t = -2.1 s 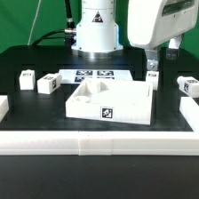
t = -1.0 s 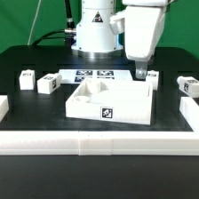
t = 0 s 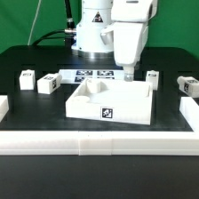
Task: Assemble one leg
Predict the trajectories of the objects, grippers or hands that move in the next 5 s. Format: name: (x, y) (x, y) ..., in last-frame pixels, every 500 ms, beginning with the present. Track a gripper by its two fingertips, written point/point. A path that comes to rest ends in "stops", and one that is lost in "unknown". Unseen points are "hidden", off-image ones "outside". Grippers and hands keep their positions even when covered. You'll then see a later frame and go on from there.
white square tabletop: (113, 99) (112, 99) (110, 99) (109, 99) (109, 99) (109, 99) (109, 99) (109, 101) (108, 105) (126, 110) (126, 111)
gripper: (130, 78)/(134, 68) (117, 89)/(122, 77) (119, 93)/(124, 81) (120, 90)/(125, 78) (121, 90)/(126, 79) (121, 95)/(126, 82) (122, 91)/(125, 86) (123, 89)/(124, 88) (119, 91)/(119, 90) (123, 96)/(123, 95) (126, 97)/(125, 96)

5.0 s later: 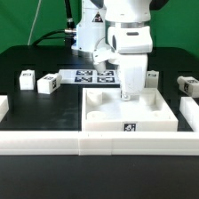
white square tabletop: (126, 111) (135, 114) (144, 116) (148, 117) stops
gripper: (126, 97)/(125, 96) (136, 100)/(136, 99) (144, 103)/(143, 102) (146, 103)/(145, 101) (149, 109)/(142, 97) (148, 103)/(142, 91) (164, 79)/(163, 71) (162, 79)/(167, 71) (166, 77)/(185, 71) (177, 74)/outside (174, 72)/(197, 69)

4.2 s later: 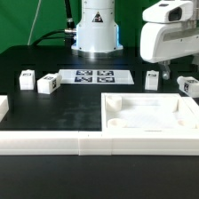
white table leg with tags: (190, 86) (190, 86) (190, 86) (190, 86) (190, 86) (190, 86) (190, 86) (189, 82) (186, 63) (186, 58) (185, 55)
gripper: (172, 76)/(194, 71) (177, 74)/outside (176, 74)/outside (175, 77)/outside (177, 82)/outside (177, 85)/outside (184, 85)/(194, 84) (183, 84)/(194, 82) (177, 56)/(188, 54) (182, 60)/(193, 58) (180, 56)/(191, 54)

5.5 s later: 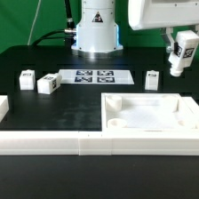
white table leg with tags: (184, 53) (174, 58) (176, 66) (178, 73) (190, 86) (193, 98) (191, 103) (186, 104) stops
gripper: (175, 51)/(188, 49) (164, 57)/(176, 56) (167, 69)/(180, 68) (167, 73)/(180, 71) (180, 85)/(193, 83) (183, 97)/(196, 95) (182, 103)/(195, 101) (177, 105)/(197, 101) (173, 106)/outside (174, 89)/outside (180, 93)/outside

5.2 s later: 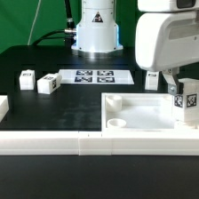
gripper: (178, 95)/outside (182, 95)/(197, 90) (184, 94)/outside (177, 94)/(197, 95) (174, 93)/(190, 96) (175, 92)/(188, 97) (169, 91)/outside (168, 97)/outside (170, 99)/outside (179, 98)/(197, 96) (176, 97)/(195, 98)

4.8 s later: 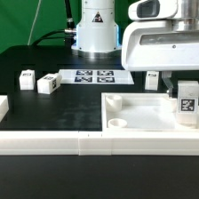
gripper: (177, 97)/(196, 98) (180, 96)/(195, 100) (183, 95)/(191, 100) (179, 93)/outside (173, 95)/outside (171, 97)/outside (175, 98)/outside (181, 98)/(197, 98) (181, 96)/(197, 100) (183, 96)/(193, 101) (187, 96)/(191, 102)

